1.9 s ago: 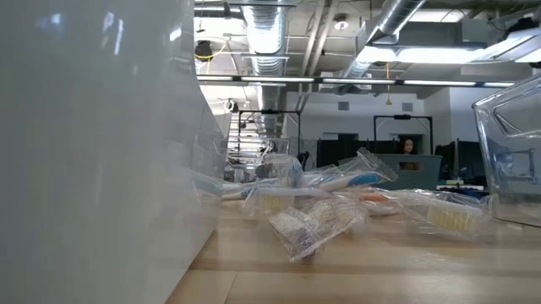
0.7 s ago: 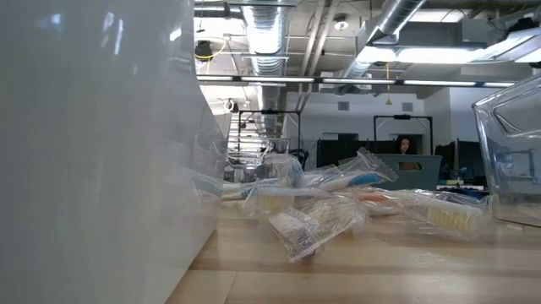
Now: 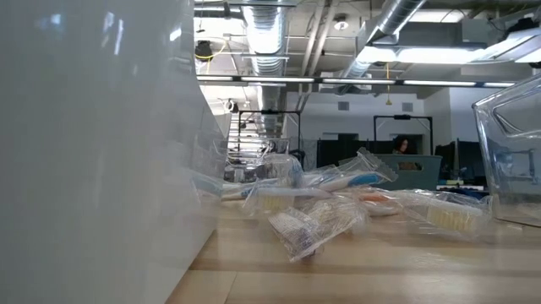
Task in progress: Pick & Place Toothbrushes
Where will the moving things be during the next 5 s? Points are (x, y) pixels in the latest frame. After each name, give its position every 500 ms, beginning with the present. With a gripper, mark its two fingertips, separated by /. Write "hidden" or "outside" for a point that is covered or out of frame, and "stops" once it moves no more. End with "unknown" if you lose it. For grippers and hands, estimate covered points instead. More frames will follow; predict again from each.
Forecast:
robot's left gripper: outside outside outside outside outside (83, 85)/(80, 85) (72, 97)/(68, 96) (60, 132)/(55, 132) (72, 134)/(67, 133) (70, 132)/(52, 130) (94, 134)/(38, 128)

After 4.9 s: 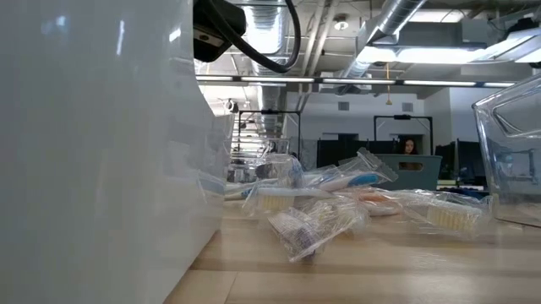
robot's left gripper: (89, 134)/(44, 128) (136, 102)/(80, 96) outside outside outside (268, 85)/(271, 82) (273, 142)/(275, 146) (264, 157)/(268, 161) (253, 185)/(261, 188) (251, 196)/(255, 199) (252, 172)/(253, 172)

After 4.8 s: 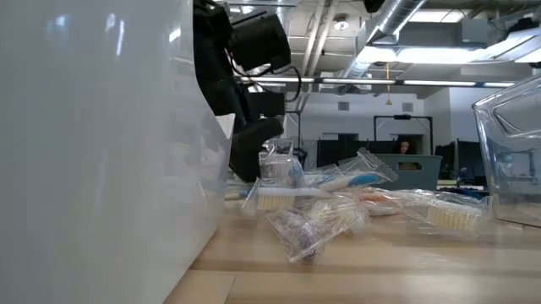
plastic-wrapped toothbrush: (238, 187) (235, 167) (229, 148) (223, 115) (246, 45) (265, 16) (253, 30) (251, 92) (257, 120) (261, 134) (263, 152)
robot's left gripper: (254, 189)/(255, 190) (243, 140)/(243, 140) (221, 142)/(221, 142) (213, 111)/(214, 111) (249, 52)/(249, 52) outside outside (255, 80)/(256, 80) (258, 126)/(259, 126) (261, 127)/(262, 127) (260, 156)/(261, 156)
robot's right gripper: outside outside outside outside outside outside outside outside outside/(311, 8) outside/(331, 21) outside

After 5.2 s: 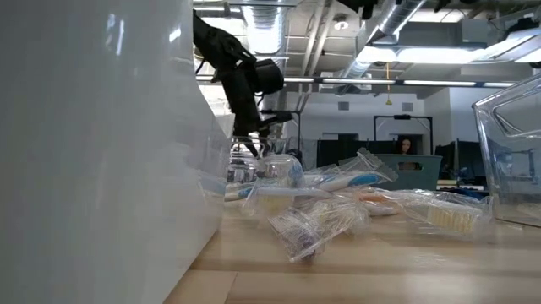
plastic-wrapped toothbrush: (263, 161) (263, 162) (262, 171) (262, 173) (261, 175) stops
robot's left gripper: (261, 165)/(262, 165) (260, 165)/(260, 165) (259, 175)/(260, 175) (259, 182)/(260, 181) (259, 182)/(263, 181) (259, 179)/(267, 176) (260, 152)/(269, 148) (257, 116)/(265, 112) (261, 100)/(269, 99) (282, 72)/(288, 69) outside
robot's right gripper: outside outside outside/(326, 4) outside/(327, 6) outside/(327, 7) outside/(327, 7) outside/(327, 9) outside/(330, 11) (347, 2)/(348, 18) outside outside

